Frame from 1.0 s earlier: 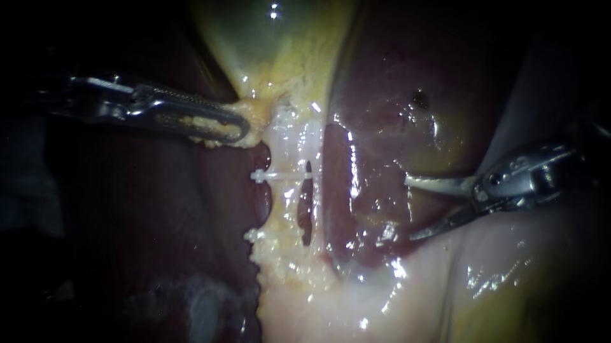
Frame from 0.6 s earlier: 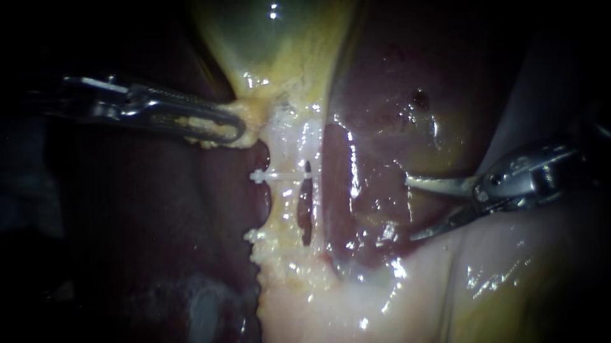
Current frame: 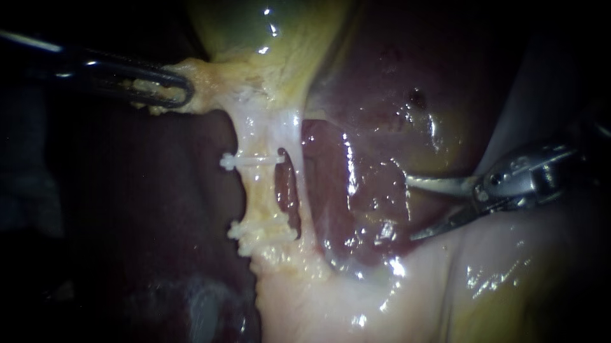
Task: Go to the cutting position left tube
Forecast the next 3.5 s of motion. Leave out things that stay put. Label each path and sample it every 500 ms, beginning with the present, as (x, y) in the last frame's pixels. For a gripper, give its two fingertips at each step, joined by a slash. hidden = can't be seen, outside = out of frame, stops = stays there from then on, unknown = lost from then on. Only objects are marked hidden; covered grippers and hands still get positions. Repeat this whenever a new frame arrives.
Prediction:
right gripper: (407, 180)/(411, 238) (367, 182)/(373, 243) (303, 180)/(295, 237) (288, 181)/(280, 230) (272, 182)/(263, 225) (257, 183)/(243, 223) (233, 186)/(221, 225) (206, 188)/(202, 227)

